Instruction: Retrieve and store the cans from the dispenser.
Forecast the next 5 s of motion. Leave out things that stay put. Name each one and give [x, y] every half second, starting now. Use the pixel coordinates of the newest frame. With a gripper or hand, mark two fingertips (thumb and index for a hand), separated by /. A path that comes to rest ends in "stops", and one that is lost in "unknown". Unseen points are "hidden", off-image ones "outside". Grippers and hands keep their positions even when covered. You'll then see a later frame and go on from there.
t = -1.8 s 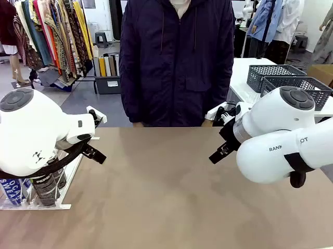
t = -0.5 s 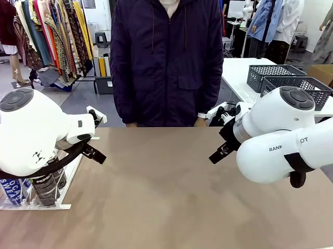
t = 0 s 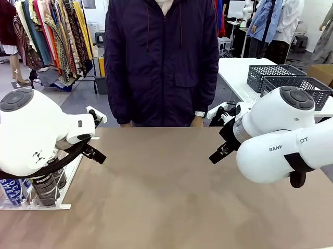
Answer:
gray plastic basket: [296, 93] hidden [296, 93] [296, 93] [296, 93] [301, 98] [285, 126] [266, 156] [267, 160] stops
hand on the left: [131, 135]/[127, 142] [129, 135]/[126, 142] [130, 136]/[127, 143] [188, 126]/[186, 132] [254, 100]/[256, 108] [275, 89]/[283, 97] [250, 102]/[253, 110] [227, 117]/[225, 125] [201, 117]/[201, 124] [159, 128]/[157, 135] [140, 135]/[137, 141]
hand on the right: [190, 128]/[195, 135] [189, 127]/[193, 134] [193, 124]/[197, 126] [229, 101]/[231, 108] [258, 81]/[259, 88] [273, 77]/[271, 84] [273, 98]/[273, 101] [271, 122]/[274, 119] [253, 114]/[253, 119] [218, 122]/[220, 128] [203, 127]/[207, 133]
robot's left gripper: [103, 162]/[86, 151] [118, 168]/[101, 163] [69, 99]/[58, 117] outside outside outside outside outside outside [11, 160]/outside [16, 172]/outside
robot's right gripper: [230, 149]/[213, 161] [223, 166]/[204, 170] [264, 138]/[257, 118] outside outside outside stops

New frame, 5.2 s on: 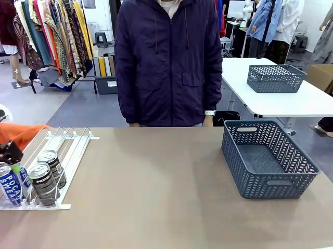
blue Pocari Sweat can: [10, 185] [10, 185] [8, 185] [9, 179] [0, 154] [0, 153] [10, 144] [109, 142] [174, 163] [176, 172] [176, 173]
blue Pocari Sweat can: [16, 171] [16, 171] [16, 171] [16, 173] [7, 187] stops
hand on the left: [140, 135]/[137, 141] [138, 135]/[135, 141] [143, 135]/[139, 141] [151, 134]/[148, 140] [157, 130]/[153, 137] [159, 131]/[155, 137] [159, 131]/[156, 137] [160, 131]/[157, 137] outside outside outside
hand on the right: [203, 128]/[207, 134] [203, 128]/[207, 134] [205, 126]/[209, 132] [212, 126]/[216, 132] [220, 127]/[224, 133] stops
robot's left gripper: [16, 172]/outside [17, 173]/outside [14, 176]/outside [14, 170]/outside outside outside outside [132, 133]/[115, 132] [188, 162]/[173, 156] [184, 171]/[169, 164] [188, 168]/[170, 159]

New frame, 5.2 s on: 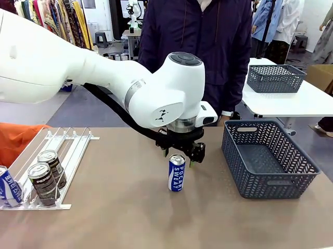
blue Pocari Sweat can: [176, 173] [176, 173] [176, 173] [176, 173] [213, 139] [242, 131] [261, 140] stops
hand on the left: outside [158, 130]/[155, 137] [171, 135]/[164, 143] [185, 151]/[174, 158] [214, 121]/[210, 131] [242, 116]/[244, 125] [253, 121]/[259, 126] [207, 103]/[204, 108] [172, 123]/[168, 127] [173, 125]/[169, 130] [168, 126]/[165, 131]
hand on the right: [217, 128]/[222, 134] [216, 128]/[221, 134] [216, 128]/[220, 134] [214, 127]/[218, 133] outside outside outside [238, 129]/[241, 135] outside outside outside
robot's left gripper: [191, 165]/[168, 155] [158, 121]/[132, 113] [38, 105]/[23, 112] outside outside outside outside outside outside outside [8, 169]/outside

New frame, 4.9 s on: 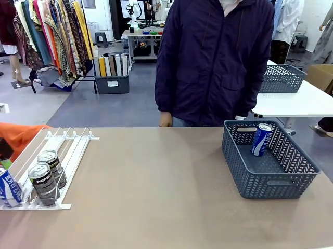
blue Pocari Sweat can: [7, 187] [7, 187] [6, 186] [5, 185] [5, 184] [0, 163] [0, 150] [16, 138] [96, 140] [150, 153] [164, 165]
hand on the left: [171, 125]/[168, 130] [156, 129]/[153, 135] [152, 131]/[149, 137] [151, 133]/[148, 139] [149, 134]/[146, 141] [153, 135]/[150, 141] [154, 134]/[151, 141] [155, 134]/[151, 141] outside outside outside
robot's left gripper: [5, 166]/outside [12, 180]/outside [13, 180]/outside [9, 182]/outside [10, 178]/outside outside outside outside [110, 127]/[95, 126] [173, 157]/[159, 150] [175, 168]/[163, 159]

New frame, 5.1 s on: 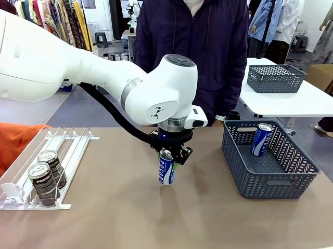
blue Pocari Sweat can: [166, 168] [166, 171] [166, 171] [166, 171] [166, 171] [197, 158] [242, 141] [246, 141] stops
hand on the left: outside [152, 135]/[149, 141] [157, 141]/[154, 147] [166, 150]/[163, 157] [175, 160]/[172, 167] [204, 144]/[205, 150] [246, 126]/[256, 130] [224, 106]/[222, 112] [172, 123]/[168, 127] [171, 124]/[168, 128] [179, 124]/[175, 129]
hand on the right: [211, 131]/[214, 137] [211, 131]/[214, 137] [212, 130]/[215, 137] [214, 129]/[217, 135] [216, 128]/[219, 134] outside outside [236, 129]/[239, 135] outside outside [236, 123]/[239, 129]
robot's left gripper: [175, 167]/[162, 159] [180, 167]/[159, 154] [178, 153]/[156, 141] [121, 115]/[100, 115] [22, 108]/[15, 128] outside outside [7, 123]/outside [28, 163]/[5, 160] [38, 162]/[14, 159] [46, 168]/[20, 167]

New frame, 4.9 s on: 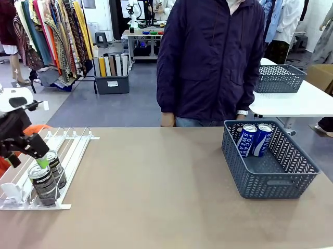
gray plastic basket: [267, 160] [267, 160] [268, 160] [275, 155] [298, 127] [303, 102] [301, 95] stops
blue Pocari Sweat can: [261, 140] [261, 140] [261, 140] [266, 136] [280, 113] [282, 95] [280, 90] stops
blue Pocari Sweat can: [246, 141] [246, 141] [246, 141] [252, 137] [276, 117] [286, 99] [286, 93] stops
black Pepsi can: [44, 184] [44, 184] [44, 184] [44, 184] [41, 175] [36, 151] [31, 128] [42, 130] [150, 143] [168, 161] [168, 159]
black Pepsi can: [53, 170] [53, 170] [53, 170] [53, 170] [53, 170] [51, 175] [45, 186] stops
hand on the left: [173, 125]/[170, 130] [202, 121]/[196, 126] [227, 117]/[222, 131] [236, 122]/[236, 136] [266, 109]/[273, 119] [285, 94]/[294, 102] [288, 89]/[297, 95] [239, 114]/[235, 120] [186, 129]/[182, 135] outside outside
hand on the right: [235, 125]/[239, 130] [244, 118]/[250, 124] [274, 115]/[284, 125] [270, 119]/[280, 119] [274, 99]/[280, 98] [270, 83]/[273, 83] [268, 78]/[271, 80] [249, 103]/[255, 106] [232, 127]/[236, 132] stops
robot's left gripper: [44, 166]/[19, 164] [54, 170]/[28, 168] [54, 175]/[29, 173] [52, 177]/[34, 175] [51, 176]/[34, 174] [43, 137]/[24, 133] [39, 119]/[20, 116] [48, 123]/[29, 119] [158, 139]/[143, 133] [177, 159]/[164, 151] [176, 157]/[164, 149]

